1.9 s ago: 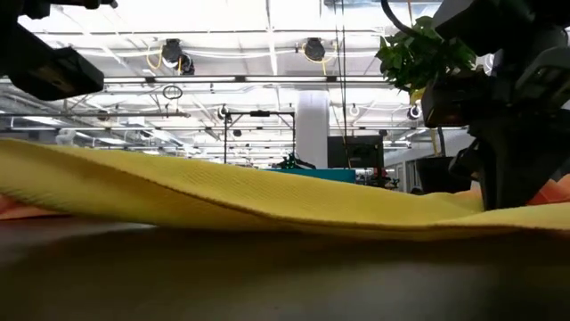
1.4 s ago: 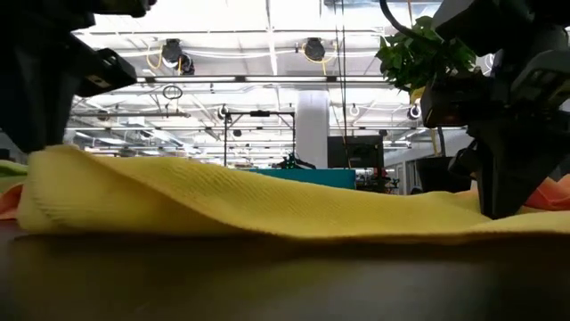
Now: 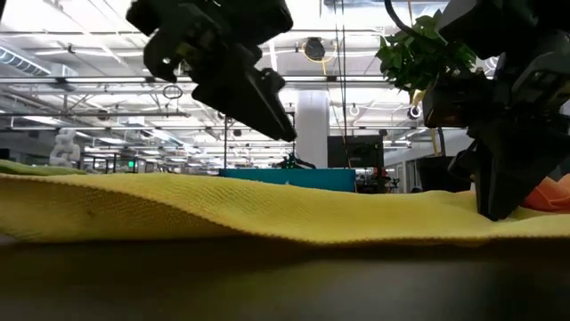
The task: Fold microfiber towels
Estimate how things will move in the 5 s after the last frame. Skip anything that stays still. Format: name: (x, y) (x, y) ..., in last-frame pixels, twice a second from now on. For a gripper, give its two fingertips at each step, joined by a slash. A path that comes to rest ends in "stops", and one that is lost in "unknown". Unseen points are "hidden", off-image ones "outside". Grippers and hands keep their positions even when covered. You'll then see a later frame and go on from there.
yellow microfiber towel: (258, 210) (258, 211) (258, 211) (258, 212) (258, 212) (258, 212) (258, 208) (263, 195) (265, 189) stops
left gripper: (287, 141)/(295, 138) (285, 201)/(297, 196) (292, 181)/(307, 176) (278, 183)/(289, 179) (264, 185)/(271, 182) (255, 184)/(262, 177) (256, 157)/(262, 152) (243, 114)/(250, 108) (240, 97)/(246, 91) (235, 98)/(242, 92) (234, 96)/(241, 91)
right gripper: (495, 221)/(482, 215) (490, 220)/(477, 215) (490, 220)/(477, 215) (490, 220)/(477, 215) (490, 220)/(477, 215) (490, 220)/(477, 215) (490, 220)/(477, 215) (487, 182)/(478, 177) (470, 171)/(464, 167) (489, 192)/(481, 188) (484, 206)/(477, 201)

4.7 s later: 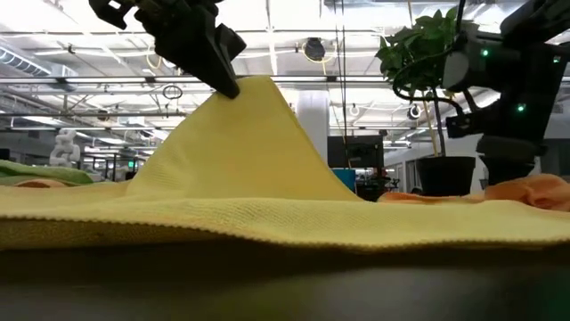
yellow microfiber towel: (265, 189) (265, 188) (269, 185) (276, 178) (274, 180) (273, 180) (274, 182) (283, 187) (304, 188) (309, 190) (309, 193)
left gripper: (232, 98)/(240, 93) (235, 95)/(242, 89) (236, 93)/(243, 87) (234, 93)/(241, 87) (234, 94)/(240, 88) (232, 95)/(239, 89) (230, 98)/(237, 92) (228, 107)/(234, 101) (231, 114)/(236, 109) (214, 131)/(220, 125) (192, 141)/(199, 134)
right gripper: (501, 202)/(493, 198) (474, 208)/(467, 204) (450, 210)/(444, 205) (431, 203)/(424, 198) (411, 178)/(405, 174) (403, 193)/(396, 186) (409, 200)/(402, 191) (406, 185)/(401, 179) (416, 155)/(412, 149) (437, 148)/(435, 142) (474, 162)/(472, 154)

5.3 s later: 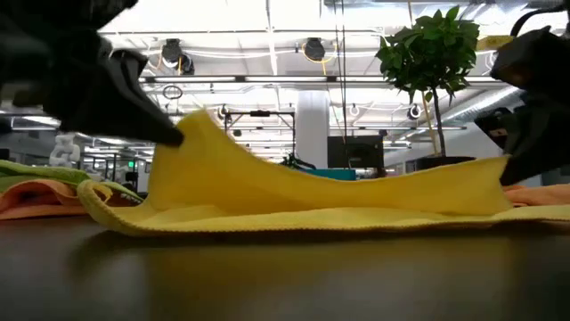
yellow microfiber towel: (303, 196) (307, 198) (310, 204) (315, 212) (315, 216) (312, 217) (309, 218) (310, 217) (301, 216) (298, 216) (272, 216)
left gripper: (176, 146)/(183, 137) (189, 151)/(196, 141) (170, 167)/(178, 156) (160, 165)/(171, 153) (164, 149)/(179, 142) (136, 154)/(160, 151) (57, 185)/(100, 182) (75, 182)/(112, 182) (122, 145)/(147, 147) (149, 170)/(164, 166) (133, 204)/(144, 197)
right gripper: (504, 185)/(501, 177) (513, 176)/(510, 166) (546, 195)/(543, 185) (568, 202)/(567, 193) (568, 190)/(568, 183) (558, 190)/(556, 184) (528, 207)/(519, 202) (484, 208)/(476, 203) (440, 202)/(434, 197) (467, 202)/(461, 196) (460, 203)/(454, 198)

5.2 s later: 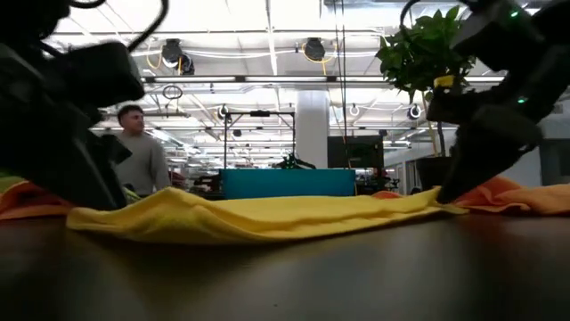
left gripper: (114, 215)/(126, 210) (88, 155)/(117, 162) (108, 176)/(132, 177) (117, 205)/(136, 199) (99, 193)/(125, 185) (80, 182)/(113, 171) outside outside (80, 80)/(123, 66) (70, 127)/(119, 103) (54, 204)/(114, 165)
right gripper: (444, 204)/(437, 199) (432, 197)/(426, 193) (450, 202)/(444, 197) (459, 202)/(453, 197) (448, 173)/(441, 167) (436, 143)/(430, 137) (435, 106)/(428, 97) (443, 64)/(434, 50) (410, 73)/(403, 58) (380, 108)/(362, 93) (352, 159)/(316, 147)

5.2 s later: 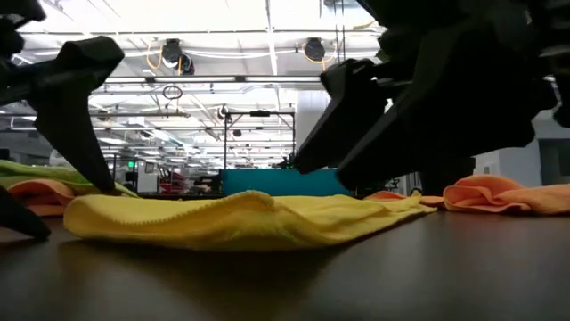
yellow microfiber towel: (245, 220) (247, 222) (248, 222) (251, 218) (256, 211) (264, 196) (267, 200) (267, 160) (310, 118) (357, 116) (372, 151)
left gripper: (47, 235)/(111, 190) (63, 237)/(125, 183) (80, 237)/(136, 190) (99, 206)/(127, 173) (123, 173)/(128, 150) (166, 143)/(167, 118) (172, 147)/(173, 124) (154, 145)/(157, 119) outside outside outside
right gripper: (341, 180)/(297, 169) (344, 235)/(289, 206) (322, 230)/(280, 202) (326, 217)/(278, 190) (331, 212)/(281, 180) (332, 246)/(299, 185) (294, 244)/(290, 193) (294, 125)/(306, 96) outside outside outside

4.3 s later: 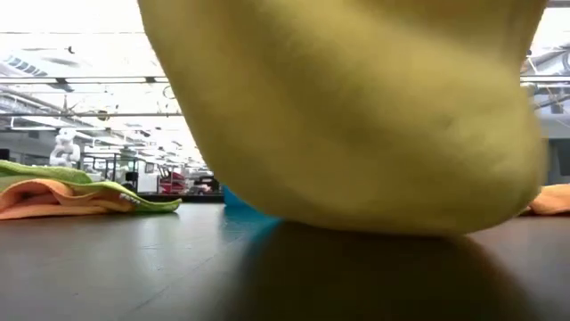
yellow microfiber towel: (352, 103) (366, 137) (380, 171) (379, 188) (386, 194) (400, 202) (419, 202) (438, 203) (450, 205) stops
left gripper: outside outside (284, 98)/(291, 91) (291, 126)/(297, 120) (292, 141)/(297, 135) (290, 143)/(297, 136) (287, 137)/(294, 130) (283, 131)/(291, 125) (287, 123)/(294, 116) (310, 143)/(319, 136) (332, 173)/(342, 164)
right gripper: outside outside (426, 137)/(436, 123) (419, 170)/(426, 160) (427, 170)/(432, 159) (451, 171)/(451, 162) (465, 171)/(464, 163) (479, 171)/(478, 164) (474, 163)/(472, 156) (437, 151)/(433, 145) (405, 168)/(401, 163)

